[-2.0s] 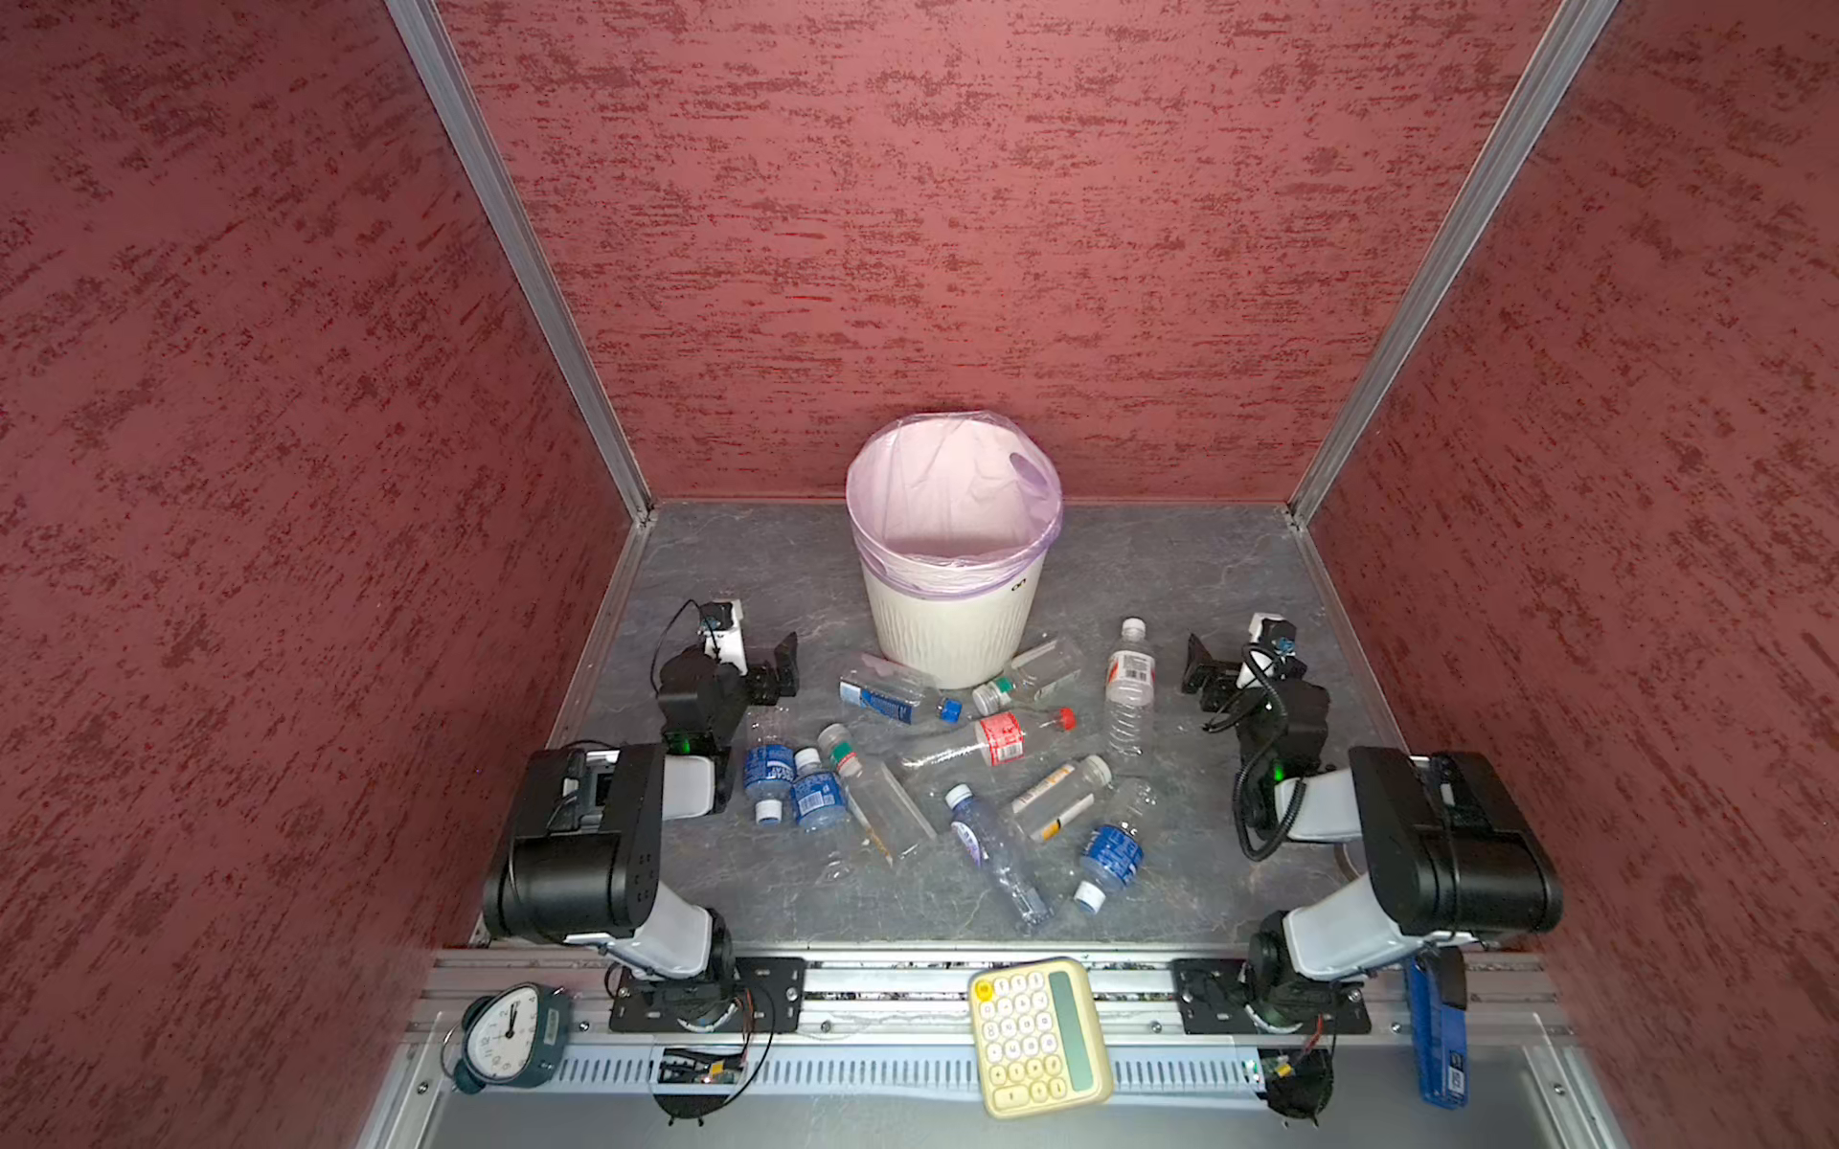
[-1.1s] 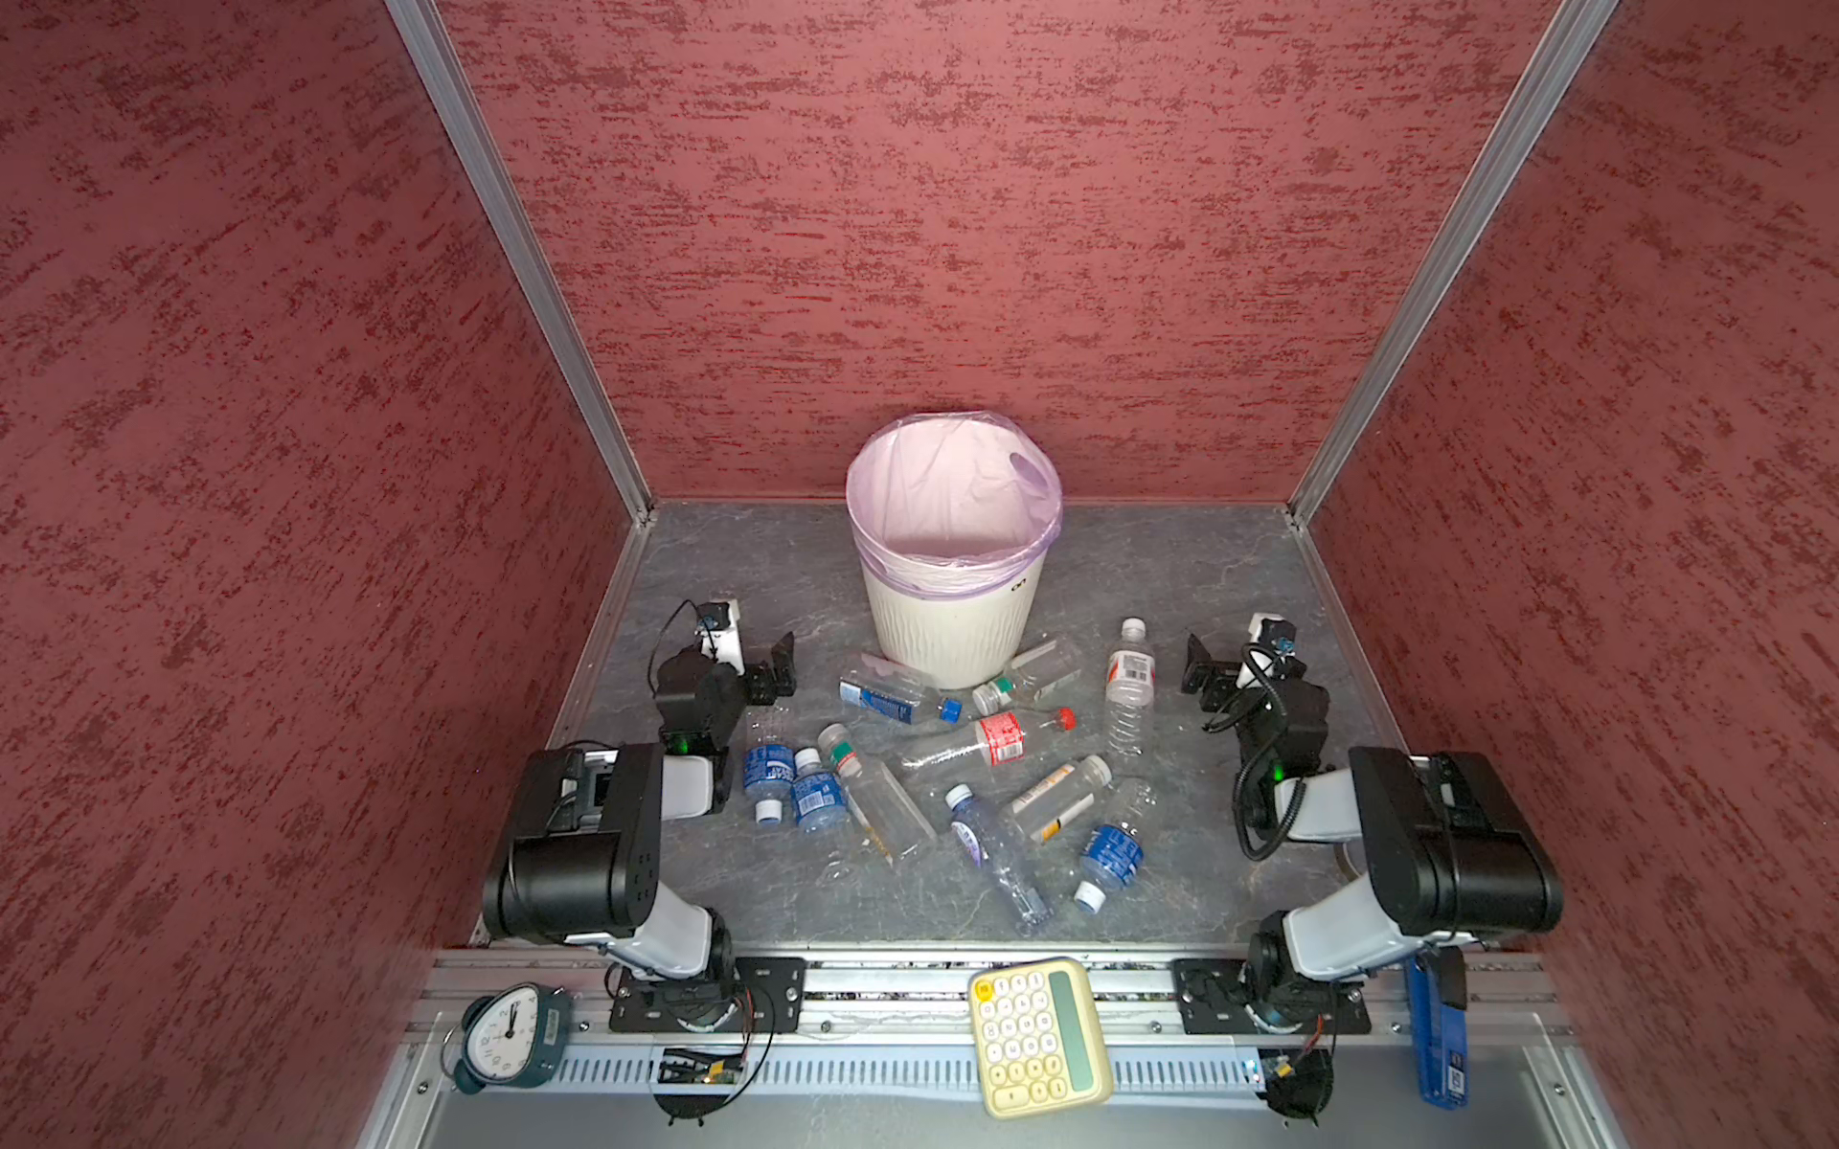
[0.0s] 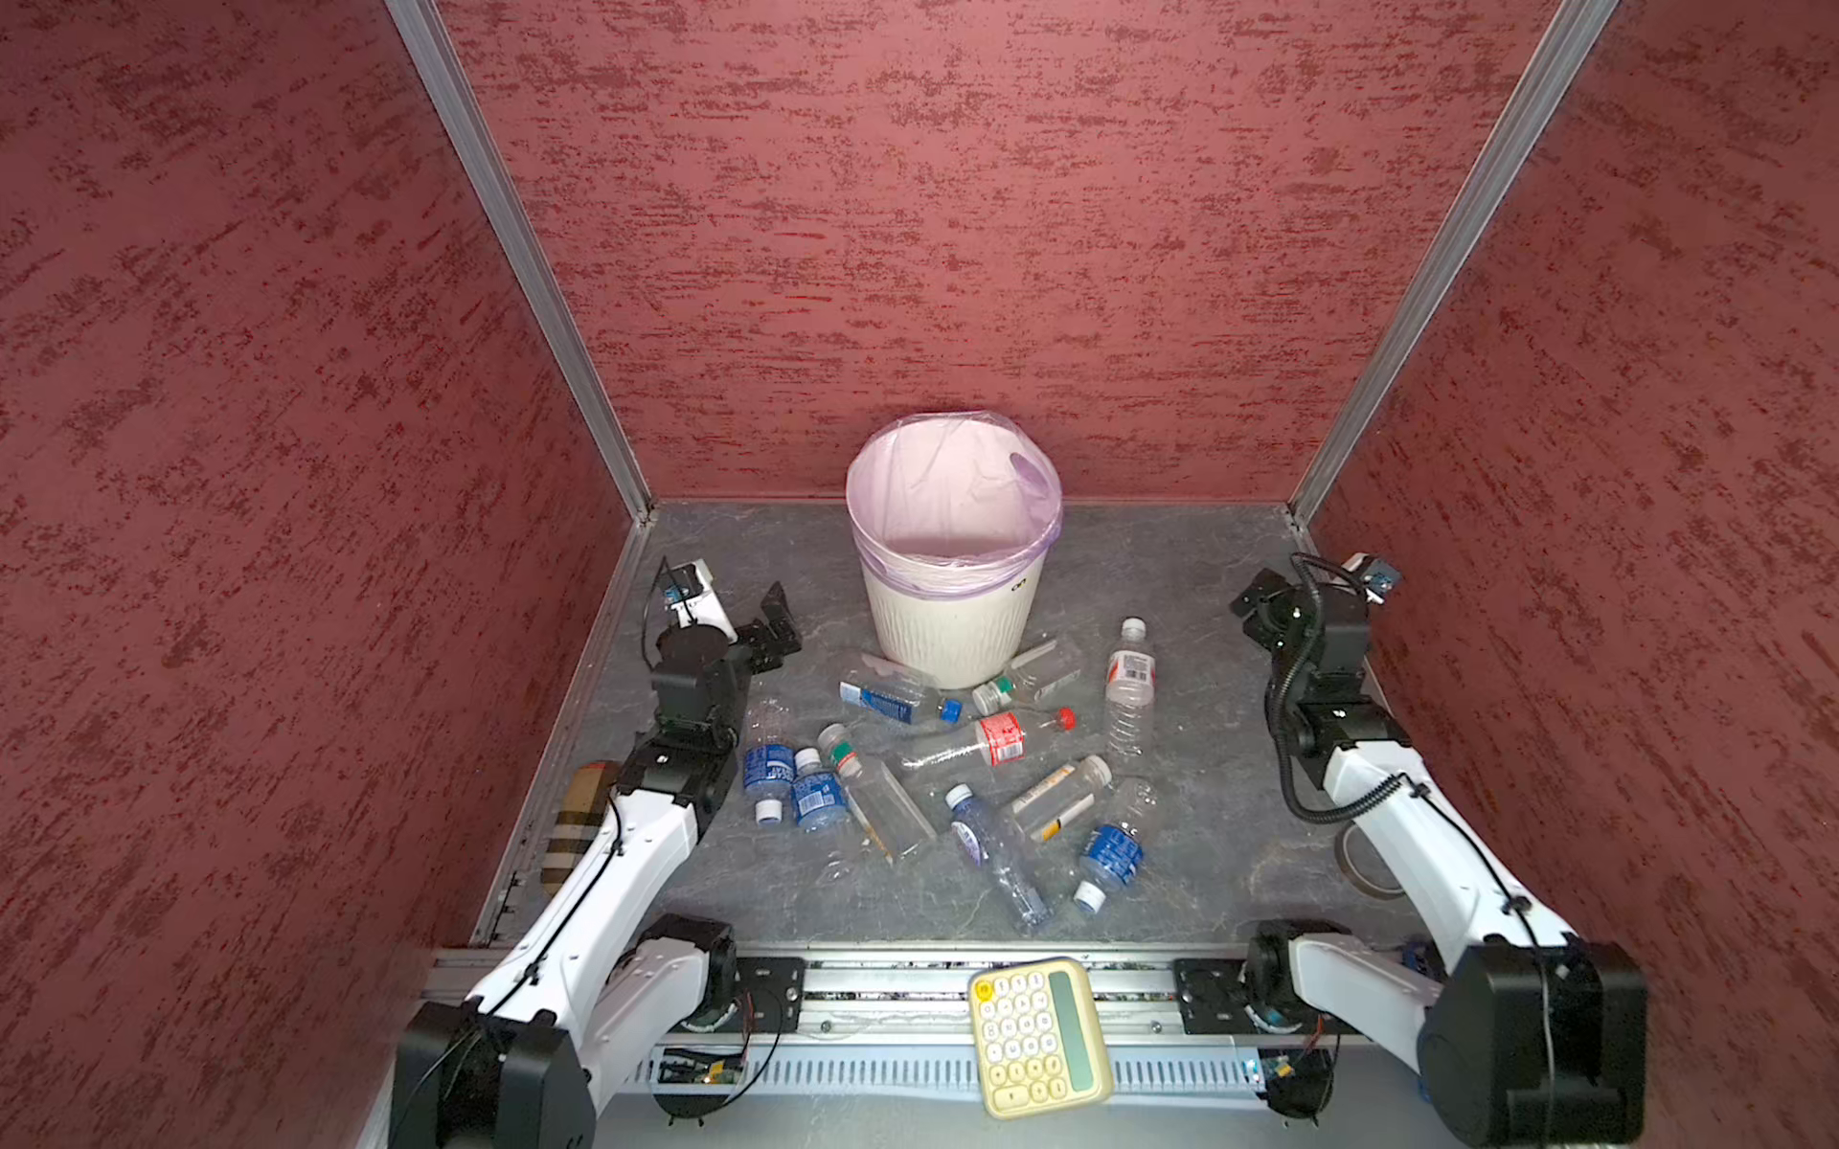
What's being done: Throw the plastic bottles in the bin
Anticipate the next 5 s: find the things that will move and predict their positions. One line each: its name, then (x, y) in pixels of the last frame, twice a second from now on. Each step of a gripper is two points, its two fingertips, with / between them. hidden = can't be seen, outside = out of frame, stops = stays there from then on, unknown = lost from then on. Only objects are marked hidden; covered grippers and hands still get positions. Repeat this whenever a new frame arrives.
red-capped cola bottle: (986, 741) (986, 741) (986, 741) (986, 742) (988, 745) (988, 744) (990, 738) (998, 728) (974, 703) (865, 648) (827, 529)
robot's left gripper: (708, 608)/(780, 587) (838, 647)/(897, 655) (949, 679)/(994, 712) (973, 714)/(1011, 752) (977, 725)/(1011, 763) (977, 722)/(1009, 762) (984, 729)/(1003, 752) (988, 712)/(1008, 740) (965, 700)/(993, 732) (861, 652)/(903, 678) (788, 586)/(840, 608)
robot's right gripper: (1262, 573)/(1325, 618) (1156, 648)/(1229, 673) (1137, 679)/(1209, 699) (1124, 701)/(1194, 718) stops

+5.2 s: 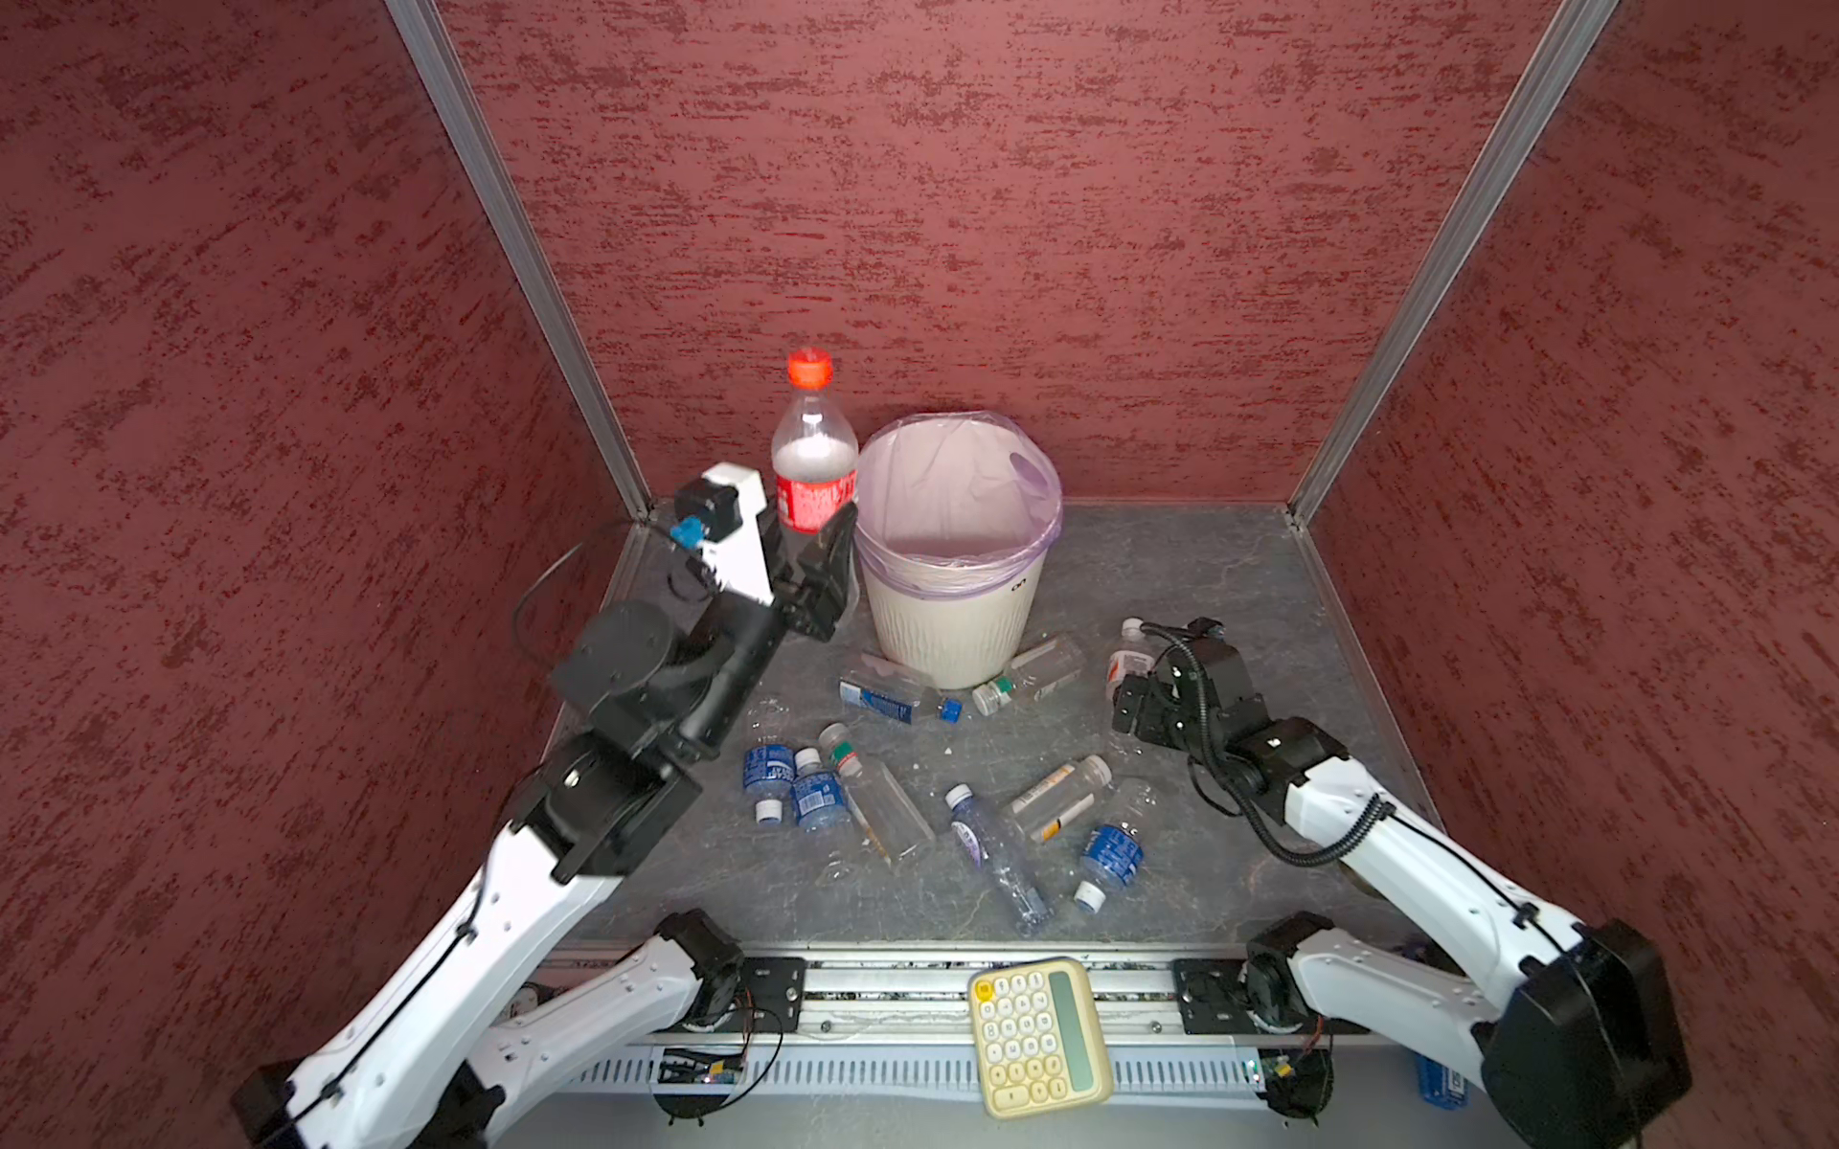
red-capped cola bottle: (816, 477) hidden hidden (974, 560) stops
white-capped bottle with red label: (1129, 689) (1129, 689) (1129, 689) (1126, 689) (1123, 689) (1125, 689) (1129, 689) (1140, 684) (1161, 672) (1181, 643) (1184, 655)
robot's left gripper: (804, 489)/(857, 504) (886, 397)/(951, 401) (838, 380)/(914, 397) (813, 536)/(885, 547) (791, 625)/(861, 631) (796, 660)/(862, 657) (803, 678)/(868, 672) (803, 681)/(868, 675) (805, 688)/(870, 682) (826, 700)/(891, 699) (839, 714)/(904, 716)
robot's right gripper: (1114, 694)/(1183, 710) (1118, 689)/(1187, 706) (1113, 674)/(1183, 691) (1104, 668)/(1172, 682) (1100, 674)/(1162, 684) (1106, 683)/(1159, 690) (1117, 683)/(1153, 687) (1126, 664)/(1159, 669) (1147, 648)/(1181, 654) stops

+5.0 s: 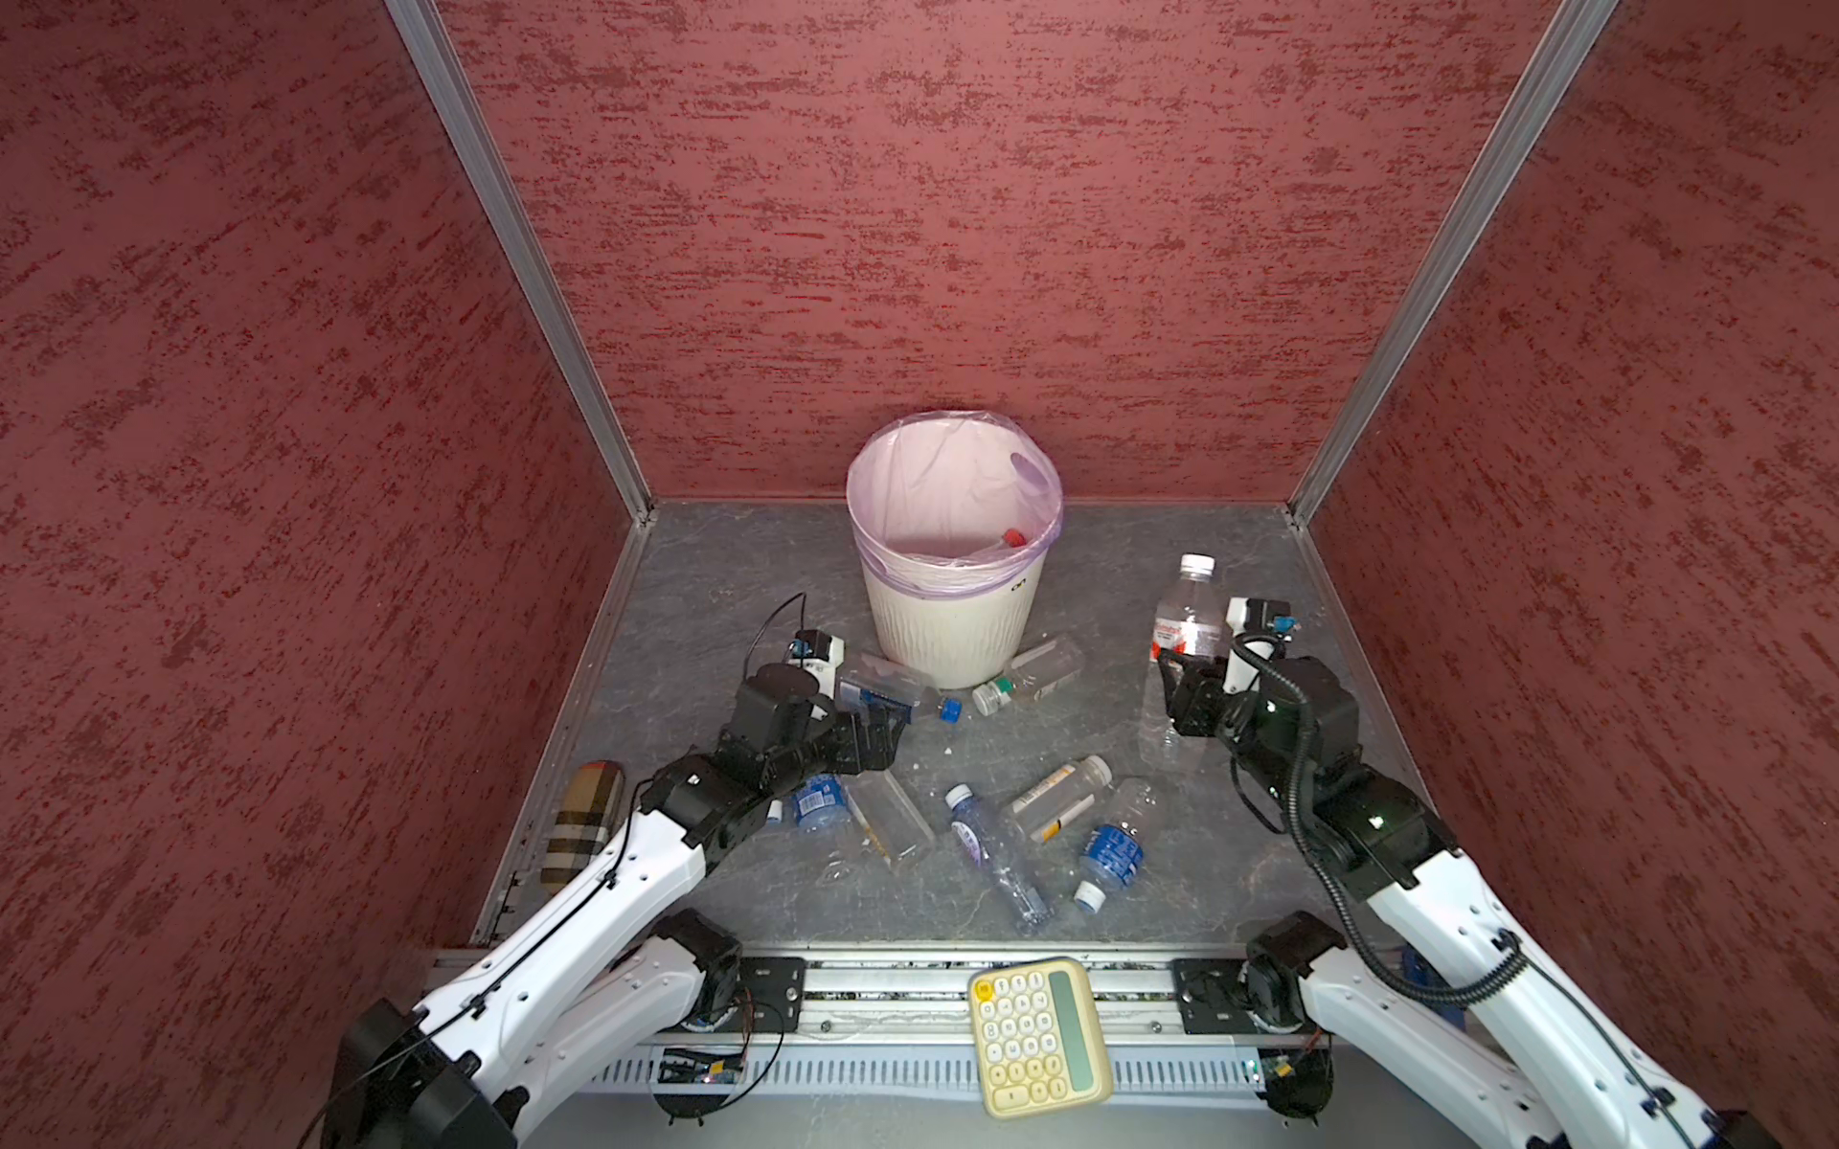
white-capped bottle with red label: (1184, 655) (1119, 544) (1026, 382) (925, 552) stops
robot's left gripper: (839, 714)/(904, 716) (847, 715)/(912, 719) (843, 732)/(907, 735) (844, 735)/(907, 737) (865, 719)/(930, 725) (897, 749)/(962, 758) (882, 785)/(940, 772) (862, 811)/(913, 786) (861, 810)/(912, 783) (867, 811)/(916, 785) (879, 804)/(917, 784)
robot's right gripper: (1159, 654)/(1193, 657) (1142, 595)/(1176, 595) (999, 373)/(1059, 376) (992, 389)/(1066, 391) (1046, 490)/(1122, 490) (1083, 604)/(1152, 603) (1090, 648)/(1157, 646) (1087, 657)/(1154, 655) stops

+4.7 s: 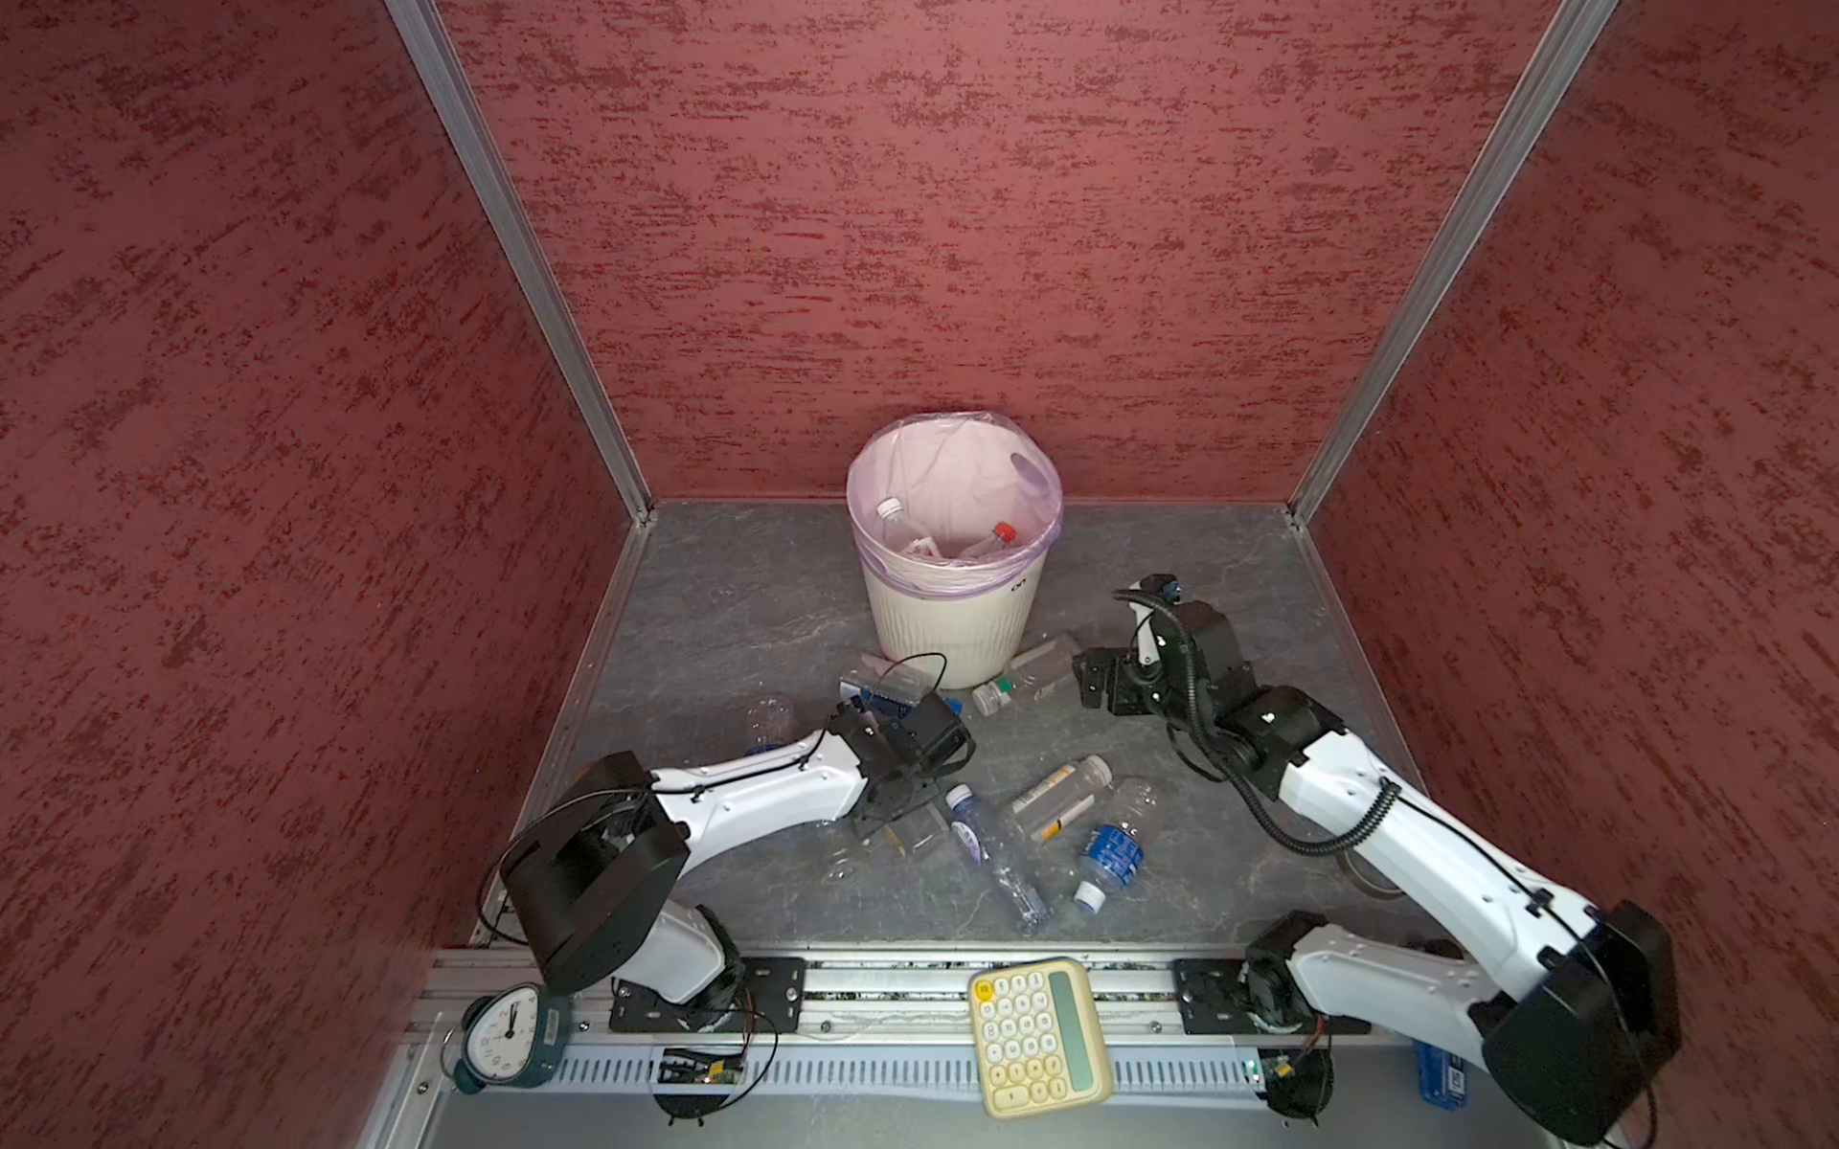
square bottle with green neck band: (897, 793) (897, 790) (893, 780) (885, 753) (868, 716) (846, 674) (846, 598) (876, 471) hidden hidden hidden
robot's left gripper: (871, 809)/(919, 784) (880, 802)/(918, 784) (881, 783)/(916, 769) (867, 771)/(901, 761) (850, 741)/(886, 736) (825, 700)/(864, 699) (821, 644)/(864, 649) (856, 493)/(897, 492) (871, 440)/(942, 432) (830, 466)/(905, 462) (809, 587)/(881, 582)
robot's right gripper: (1076, 661)/(1145, 660) (1075, 664)/(1141, 662) (1075, 664)/(1141, 663) (1079, 660)/(1144, 662) (1081, 661)/(1145, 664) (1079, 663)/(1143, 666) (1079, 662)/(1142, 666) (1080, 667)/(1145, 671) (1087, 665)/(1152, 670) (1044, 702)/(1101, 693) (1013, 741)/(1071, 725)

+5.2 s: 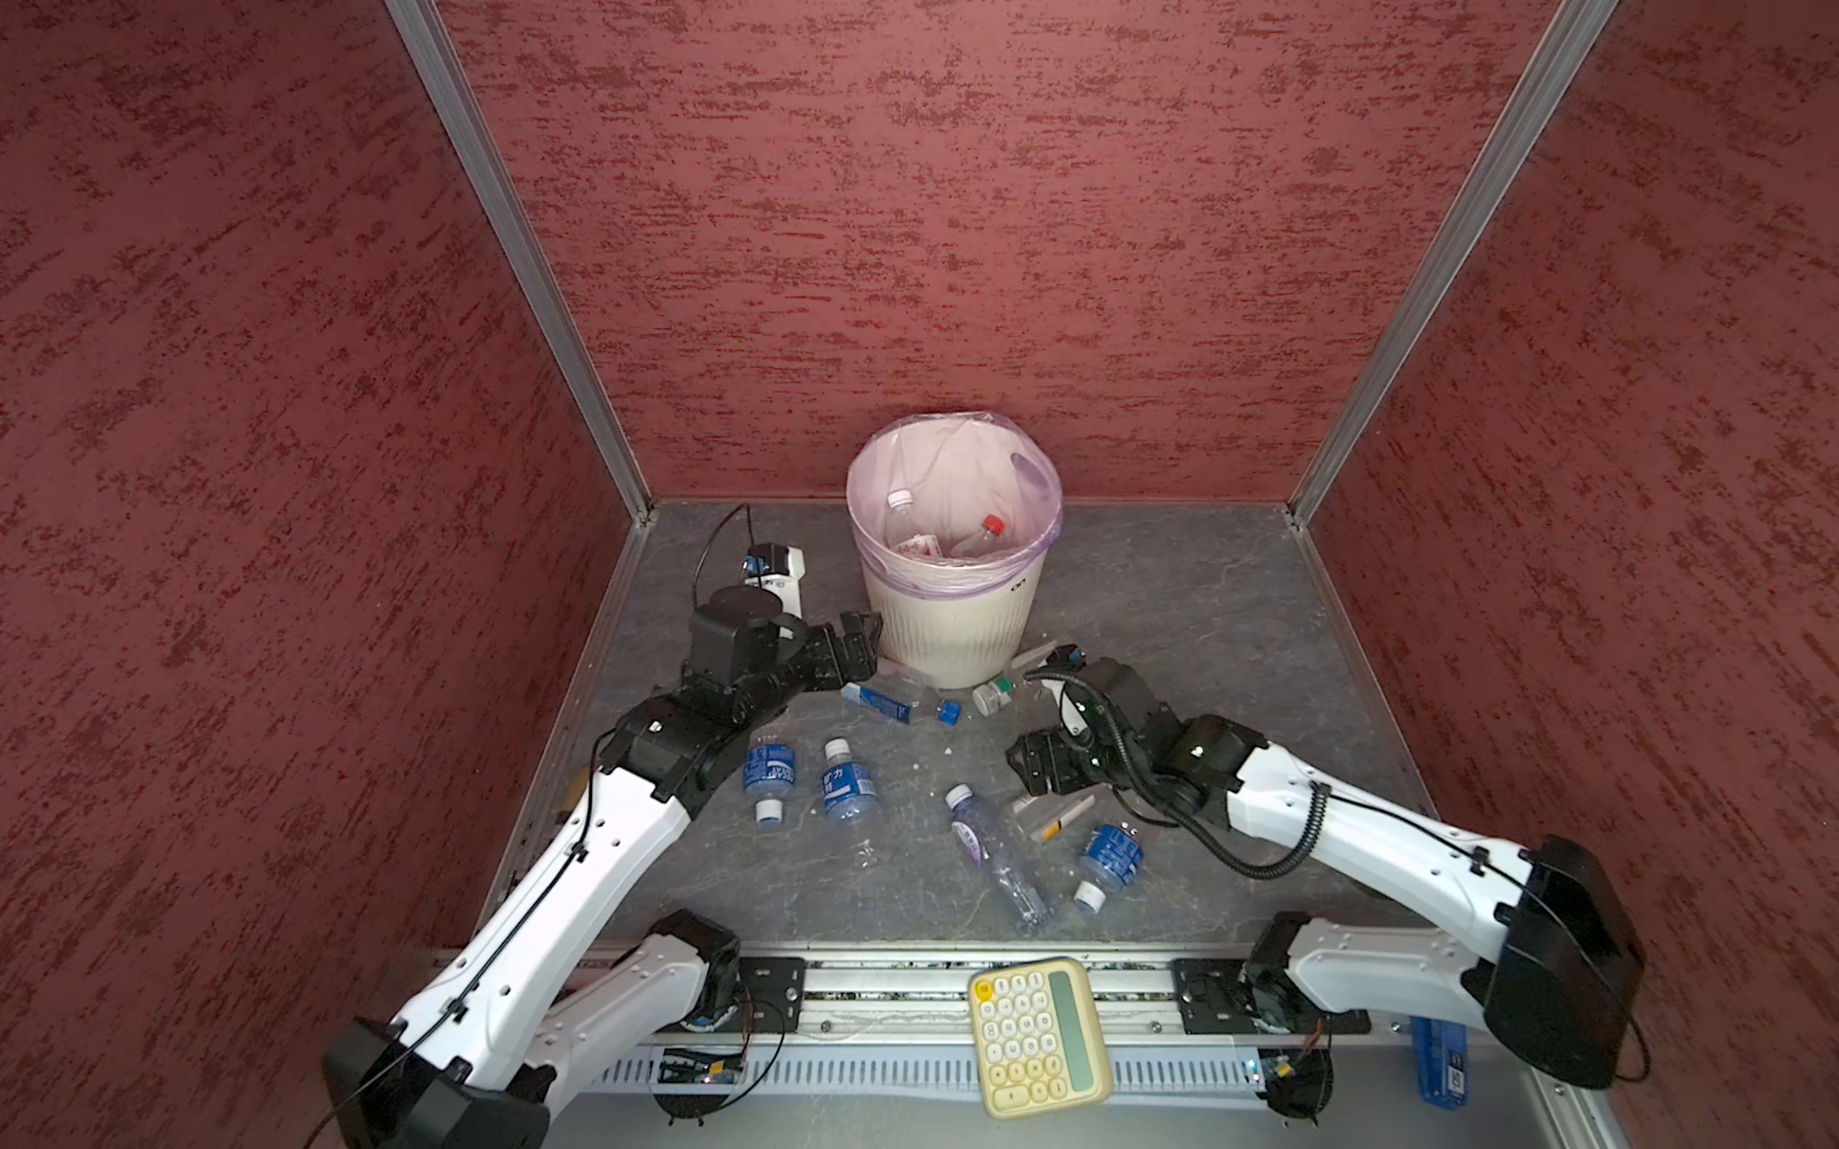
clear bottle with purple label: (997, 856) (997, 856) (997, 856) (996, 857) (995, 861) (994, 858) (995, 838) (1003, 803) (1033, 756) (1062, 724) (1027, 587)
robot's left gripper: (809, 626)/(879, 619) (809, 678)/(878, 667) (812, 719)/(879, 703) (805, 733)/(871, 715) (800, 741)/(866, 720) (798, 740)/(863, 718) (796, 739)/(861, 717) (805, 739)/(869, 719) (829, 742)/(895, 729) (849, 737)/(915, 732) (864, 731)/(929, 732)
robot's right gripper: (1008, 758)/(1066, 741) (981, 802)/(1036, 775) (962, 829)/(1012, 794) (947, 841)/(992, 804) (944, 839)/(981, 807) (949, 846)/(982, 816) (945, 828)/(976, 800) (951, 757)/(987, 733) (996, 715)/(1035, 695) (1035, 689)/(1075, 672) (1018, 548)/(1067, 534)

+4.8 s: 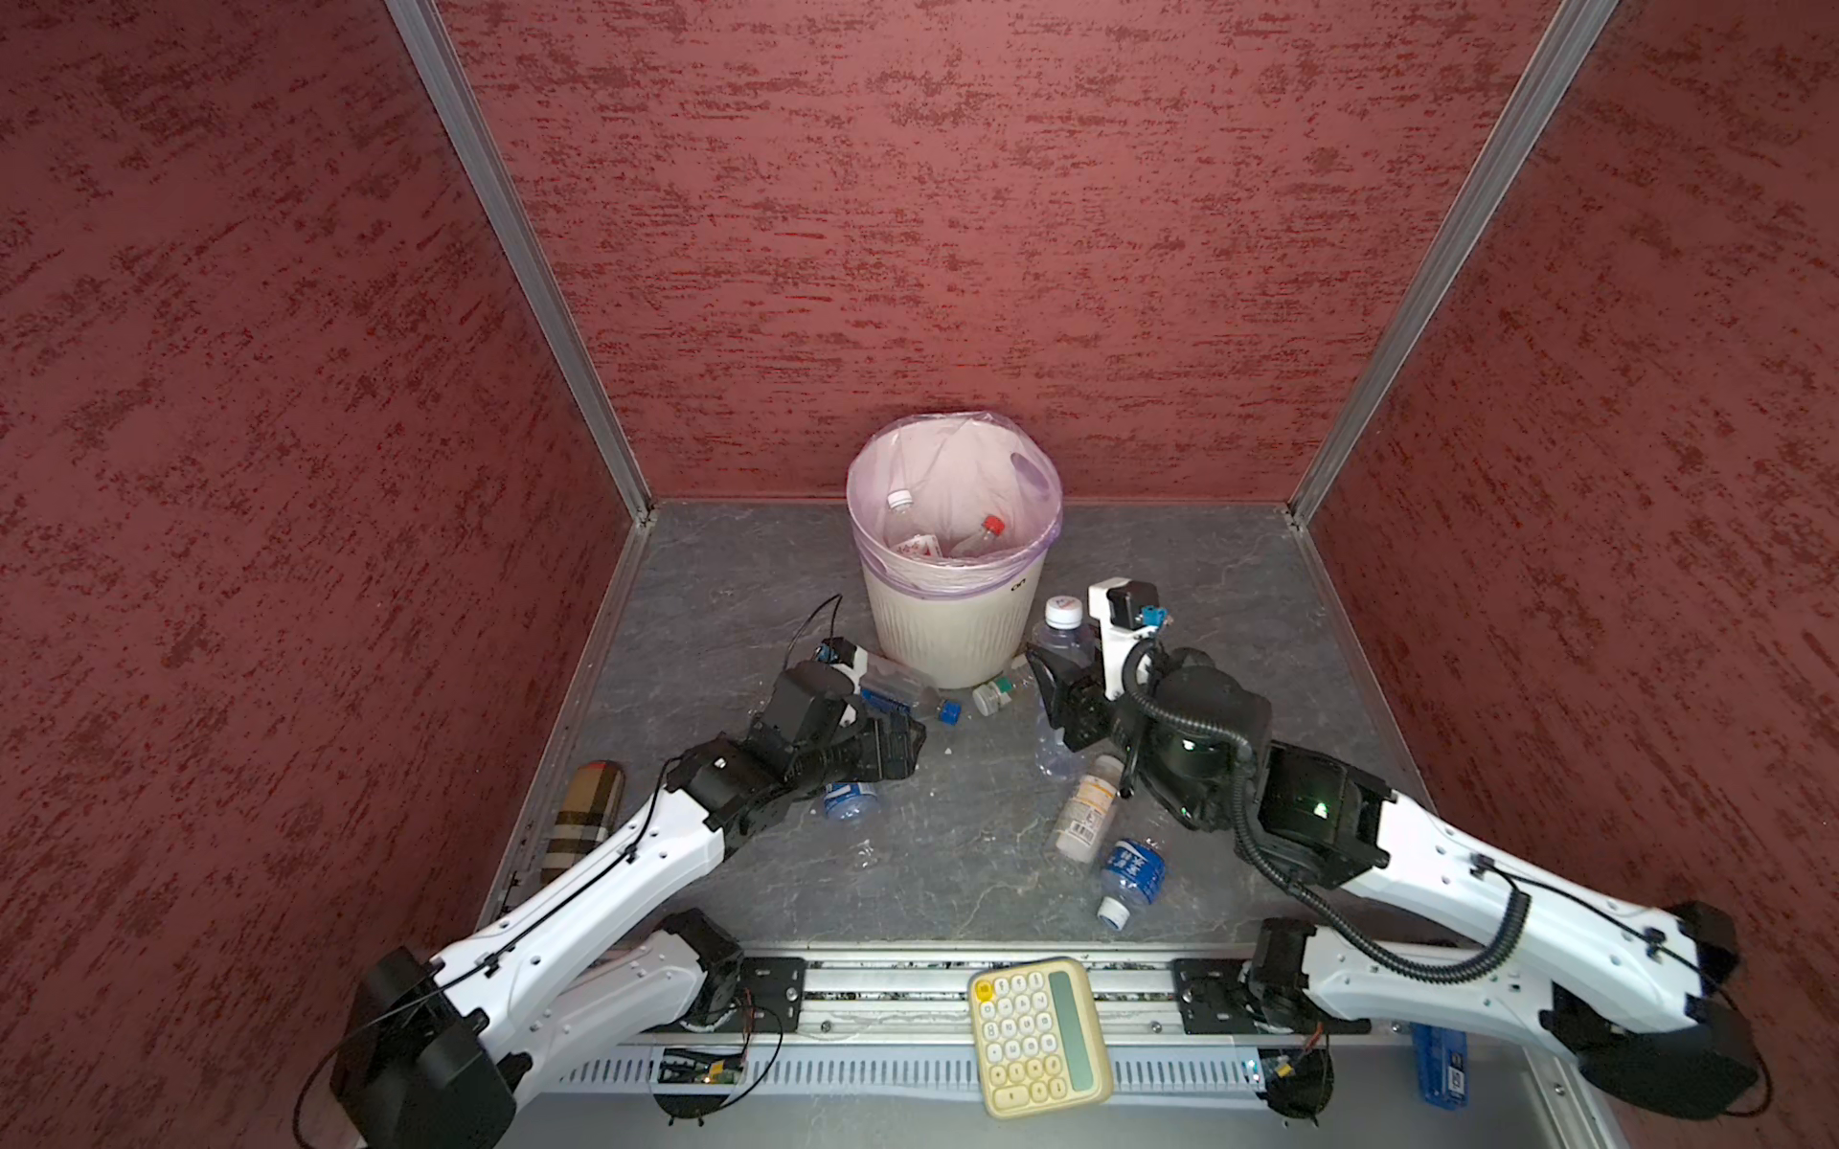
clear bottle with purple label: (1060, 689) (977, 434) (958, 509) (951, 534) stops
robot's left gripper: (859, 734)/(923, 734) (854, 746)/(917, 748) (833, 752)/(898, 749) (811, 724)/(876, 708) (765, 725)/(832, 702) (746, 738)/(812, 713) (745, 753)/(807, 729) (753, 755)/(805, 732) (763, 757)/(802, 739) (764, 743)/(801, 726) (761, 717)/(800, 701)
robot's right gripper: (1030, 645)/(1074, 628) (964, 335)/(1041, 331) (978, 417)/(1054, 408) (1028, 485)/(1104, 478) (1056, 572)/(1127, 566) (1059, 610)/(1125, 607) (1057, 621)/(1113, 620) (1058, 634)/(1106, 634) stops

